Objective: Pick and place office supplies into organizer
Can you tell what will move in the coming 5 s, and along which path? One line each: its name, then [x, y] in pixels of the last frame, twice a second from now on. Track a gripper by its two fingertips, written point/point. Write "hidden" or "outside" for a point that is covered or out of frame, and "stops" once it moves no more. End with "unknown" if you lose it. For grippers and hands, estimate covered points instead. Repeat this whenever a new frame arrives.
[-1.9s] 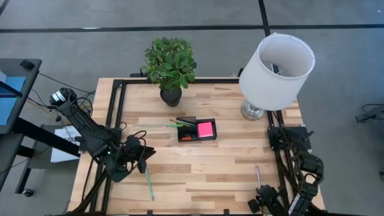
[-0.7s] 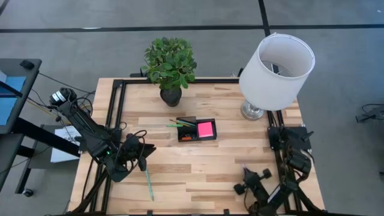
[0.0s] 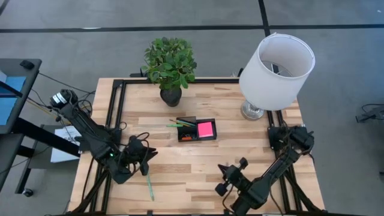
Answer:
robot's left gripper: [157, 149]/[158, 152] [165, 158]/[166, 161] stops
robot's right gripper: [218, 165]/[218, 165] [220, 174]/[222, 171] [221, 184]/[224, 182] [221, 195]/[224, 194] [223, 194]/[227, 194] [222, 193]/[226, 194] [220, 195]/[224, 196] [221, 194]/[225, 194] [221, 193]/[224, 194] [223, 190]/[225, 190] [222, 190]/[223, 190]

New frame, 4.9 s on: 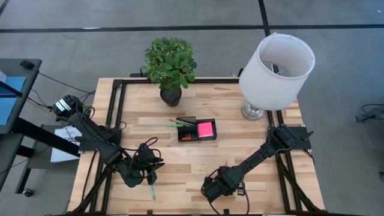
purple pen: [225, 176] hidden hidden hidden [216, 176] stops
robot's right gripper: [222, 190]/[224, 190] [222, 190]/[222, 190] [223, 191]/[223, 191] [223, 188]/[223, 188] [215, 174]/[215, 174] [220, 182]/[220, 182] [216, 187]/[216, 187] [214, 185]/[214, 185] [215, 179]/[215, 179] [229, 153]/[229, 153] [227, 143]/[227, 143]

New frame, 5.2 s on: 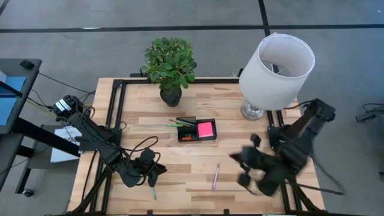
robot's left gripper: [166, 168]/[167, 170] [167, 165]/[168, 167] [169, 156]/[170, 158] [169, 155]/[171, 157] [171, 153]/[173, 155] [155, 173]/[159, 176] [145, 201]/[150, 203] [160, 205]/[165, 206] [157, 206]/[158, 210] [157, 204]/[157, 204] [151, 193]/[151, 193]
robot's right gripper: [229, 154]/[229, 154] [238, 182]/[238, 182] [228, 187]/[228, 187] [223, 186]/[224, 183] [222, 181]/[223, 177] [225, 177]/[226, 174] [228, 174]/[229, 171] stops

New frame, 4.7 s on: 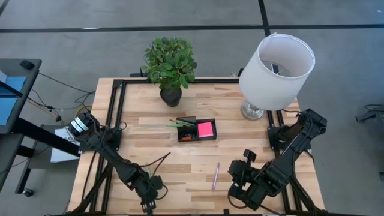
mint green pen: [151, 182] hidden hidden hidden hidden [159, 151] [158, 159] stops
robot's left gripper: [152, 200]/[152, 200] [158, 186]/[158, 186] [173, 170]/[173, 170] [181, 154]/[181, 154] [175, 142]/[175, 142] [177, 148]/[177, 148] [175, 172]/[175, 172] [174, 169]/[170, 175] [170, 163]/[168, 168] [158, 155]/[156, 159] [155, 152]/[154, 156]
robot's right gripper: [229, 172]/[230, 168] [229, 171]/[230, 168] [230, 171]/[231, 168] [232, 172]/[233, 169] [230, 167]/[231, 165] [229, 163]/[231, 160] [222, 168]/[223, 166] [208, 165]/[209, 162] [206, 163]/[208, 160] [205, 161]/[206, 159] [201, 153]/[203, 151]

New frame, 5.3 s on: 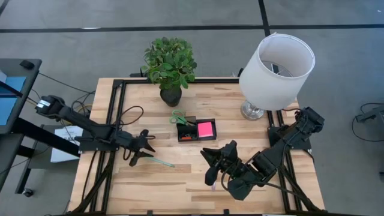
robot's left gripper: [155, 152]/[154, 157] [158, 156]/[157, 160] [161, 160]/[159, 164] [165, 163]/[164, 167] stops
robot's right gripper: [201, 151]/[203, 149] [201, 151]/[202, 149] [196, 152]/[198, 149] [189, 162]/[190, 160] [175, 171]/[176, 169] [175, 177]/[176, 175] [175, 168]/[175, 166] [174, 166]/[174, 164] [173, 168]/[173, 166] [173, 168]/[174, 166] [175, 169]/[175, 169]

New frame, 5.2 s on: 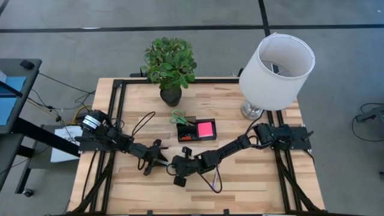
mint green pen: [164, 163] [164, 163] [166, 163] [167, 163] [168, 162] [170, 163] [175, 150] [184, 133] [193, 115] [194, 114] [195, 112]
robot's left gripper: [165, 163]/[164, 167] [166, 162]/[164, 169] [165, 163]/[164, 166] [165, 163]/[164, 166] [165, 163]/[165, 165] [166, 163]/[166, 164] [173, 154]/[173, 154] [188, 117]/[188, 117] [195, 116]/[195, 116] [200, 111]/[200, 111] [197, 111]/[197, 111]
robot's right gripper: [176, 169]/[176, 169] [175, 167]/[175, 167] [176, 166]/[176, 166] [180, 164]/[180, 164] [180, 161]/[180, 161] [179, 158]/[179, 158] [195, 131]/[195, 131] [209, 122]/[209, 122] [208, 119]/[208, 119] [207, 110]/[207, 110] [215, 114]/[215, 114]

